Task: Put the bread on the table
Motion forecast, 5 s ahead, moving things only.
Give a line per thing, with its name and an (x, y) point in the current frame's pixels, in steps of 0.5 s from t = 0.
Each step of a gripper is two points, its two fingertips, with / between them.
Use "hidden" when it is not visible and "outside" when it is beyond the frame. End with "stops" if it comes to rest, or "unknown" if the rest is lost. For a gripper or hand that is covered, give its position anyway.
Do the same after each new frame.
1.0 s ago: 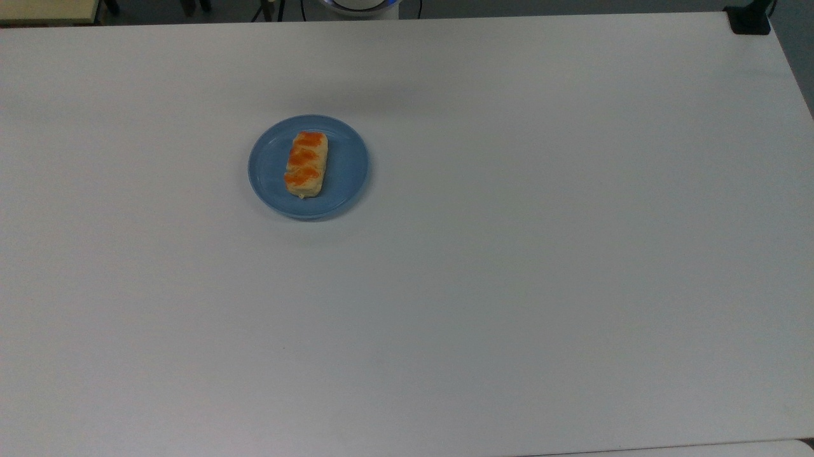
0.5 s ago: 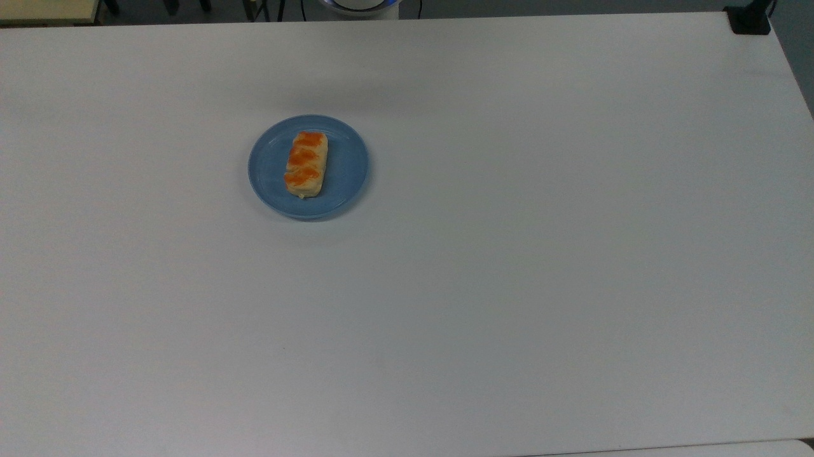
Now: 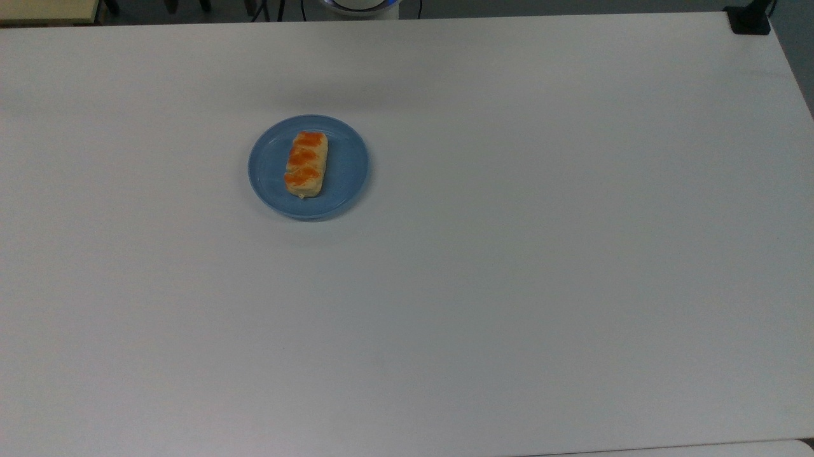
toasted bread loaf: (307, 164) (307, 164) (307, 164) (307, 164) (301, 166) (312, 172) (394, 207) (430, 227) stops
gripper: (178, 7)/(249, 9) (166, 31)/(233, 32) (195, 115)/(255, 118) (273, 146)/(328, 151) (280, 166)/(328, 170) (283, 169)/(317, 172) (377, 202)/(411, 201) (420, 239)/(457, 239) (400, 229)/(459, 231) (305, 97)/(371, 110) outside/(299, 7)

